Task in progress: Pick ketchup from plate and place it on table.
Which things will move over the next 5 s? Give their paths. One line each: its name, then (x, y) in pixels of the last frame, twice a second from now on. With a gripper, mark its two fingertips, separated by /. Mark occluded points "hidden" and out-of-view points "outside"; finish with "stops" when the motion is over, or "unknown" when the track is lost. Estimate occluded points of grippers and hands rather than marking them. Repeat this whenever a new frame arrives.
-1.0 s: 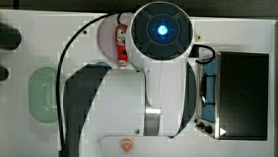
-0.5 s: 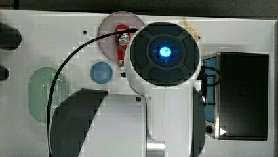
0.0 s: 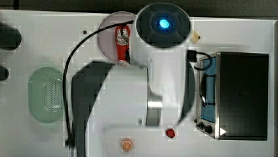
red ketchup bottle: (123, 45) (123, 45) hidden hidden hidden hidden (122, 38) hidden hidden hidden hidden
gripper: (156, 83)/(135, 64) (143, 73)/(124, 62) (137, 59)/(117, 54) (134, 51)/(116, 48) (134, 53)/(117, 51) (132, 47)/(117, 46) (130, 44)/(118, 44) (132, 44)/(119, 42) (146, 37)/(130, 32) (161, 67)/(146, 62) (155, 99)/(143, 94)

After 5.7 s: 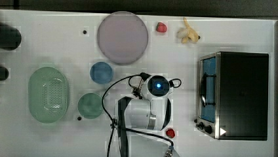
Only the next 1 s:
gripper: (156, 100)/(139, 94) (157, 90)/(139, 81) (158, 75)/(137, 55)

